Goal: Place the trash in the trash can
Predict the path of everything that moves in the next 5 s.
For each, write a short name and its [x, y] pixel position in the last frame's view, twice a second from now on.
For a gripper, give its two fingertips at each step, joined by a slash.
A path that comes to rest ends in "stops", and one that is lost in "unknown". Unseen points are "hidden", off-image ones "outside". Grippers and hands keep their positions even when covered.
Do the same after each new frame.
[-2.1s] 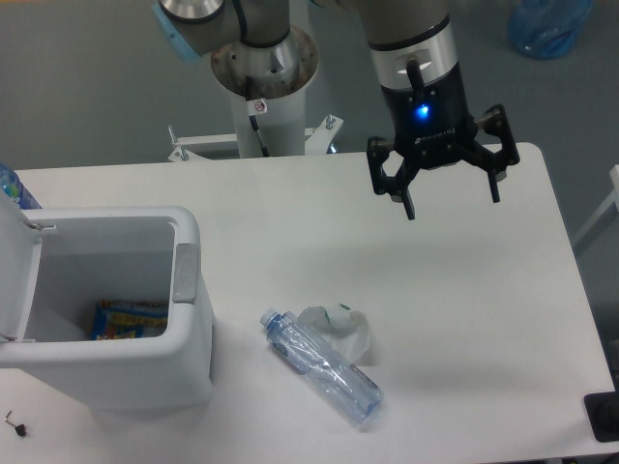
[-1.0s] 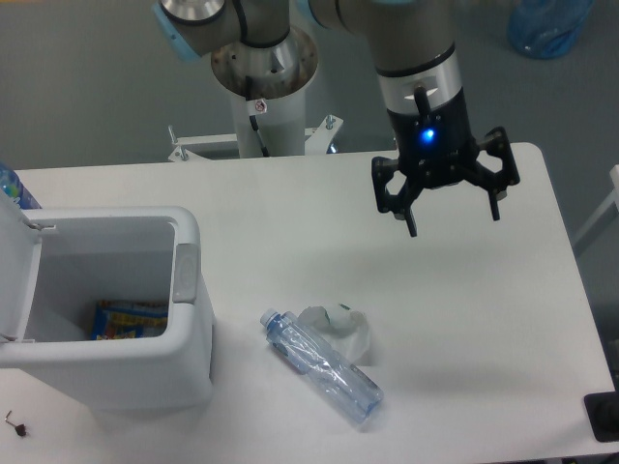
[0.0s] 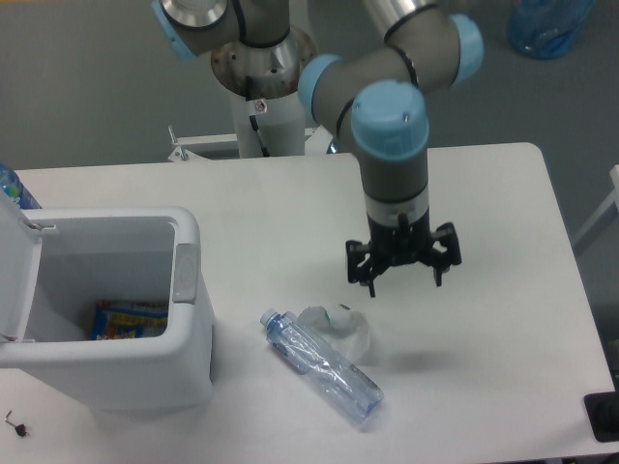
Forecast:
crumpled white plastic wrapper: [337, 333] [337, 333] [337, 333] [337, 333] [348, 328] [360, 324] [370, 321] [356, 321] [287, 305] [153, 266] [78, 267]
clear plastic bottle: [323, 366] [323, 366] [323, 366] [323, 366] [335, 365] [347, 364] [335, 384] stops
gripper: [439, 279]/[378, 290] [413, 315]/[357, 322] [399, 325]/[346, 330] [383, 330]/[361, 332] [371, 331]/[371, 331] [394, 319]/[394, 319] [412, 310]/[412, 310] [407, 313]/[407, 313] [354, 285]/[354, 285] [210, 252]/[210, 252] [118, 250]/[108, 247]

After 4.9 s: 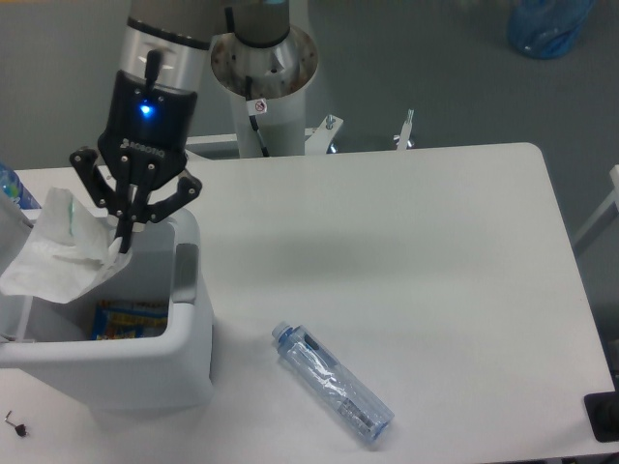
crumpled white plastic wrapper: [64, 251] [126, 320] stops
clear plastic bottle: [335, 384] [335, 384] [335, 384] [335, 384] [335, 384] [335, 384] [335, 384] [336, 382] [339, 378] [343, 373] [345, 371]
gripper: [120, 248]/[117, 247] [161, 249]/[81, 227] [298, 258]/[222, 254] [400, 276]/[334, 285] [437, 307]/[377, 325] [410, 361]/[355, 377] [397, 373]/[345, 389] [393, 394]/[342, 409] [391, 401]/[340, 416] [388, 403]/[339, 418] [381, 406]/[344, 417]

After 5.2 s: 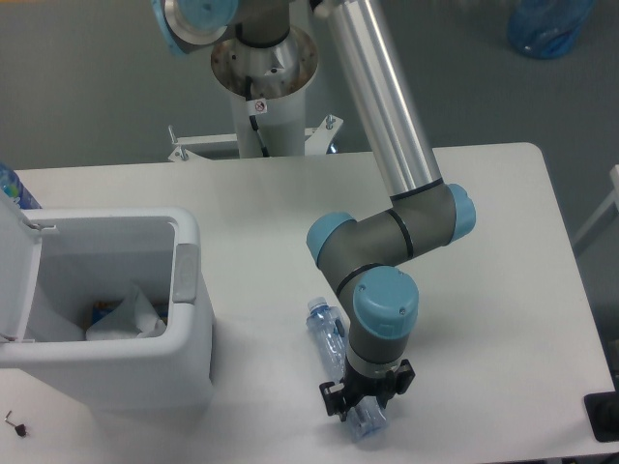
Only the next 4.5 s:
clear plastic bottle: [346, 370] [351, 372] [355, 372] [351, 369] [294, 324] [195, 251] [104, 259] [79, 287] [144, 307] [156, 314]
gripper: [381, 406]/[345, 417] [384, 406]/[347, 416] [387, 406]/[352, 414] [394, 405]/[351, 413] [345, 346]/[289, 346] [228, 258]/[162, 252] [122, 272]/[59, 258] [104, 305]/[41, 290] [134, 307]/[44, 285] [295, 302]/[206, 296]

